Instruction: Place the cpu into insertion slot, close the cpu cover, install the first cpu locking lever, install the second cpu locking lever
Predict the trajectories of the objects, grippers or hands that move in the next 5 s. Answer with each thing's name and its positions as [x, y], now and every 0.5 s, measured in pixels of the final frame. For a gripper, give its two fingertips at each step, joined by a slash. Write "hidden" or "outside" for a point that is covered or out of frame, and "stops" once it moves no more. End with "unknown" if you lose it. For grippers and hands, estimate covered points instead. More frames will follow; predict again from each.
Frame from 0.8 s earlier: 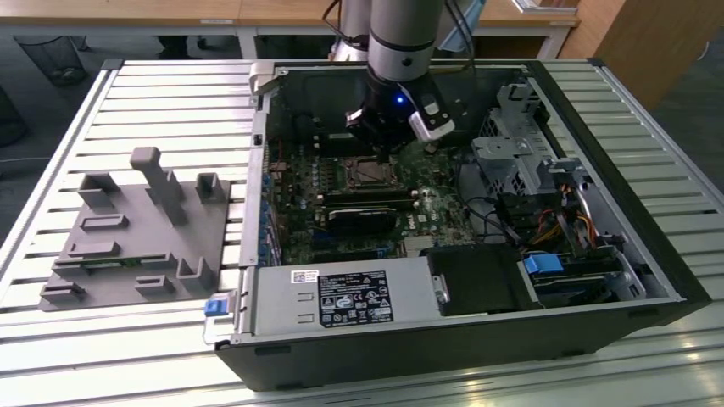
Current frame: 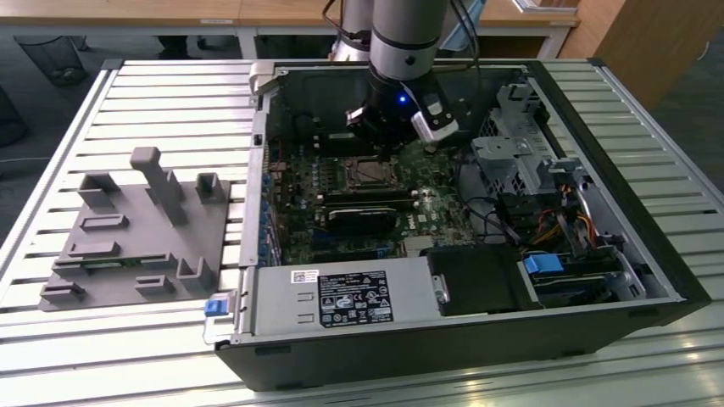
gripper: [390, 177]/[389, 177] [392, 182]/[390, 183] [393, 189]/[392, 189] [394, 191]/[393, 191] [395, 196]/[394, 196] [389, 199]/[388, 199] [377, 201]/[376, 201] [376, 204]/[375, 204] [374, 205]/[373, 205] [368, 208]/[367, 208] [366, 211]/[365, 211]

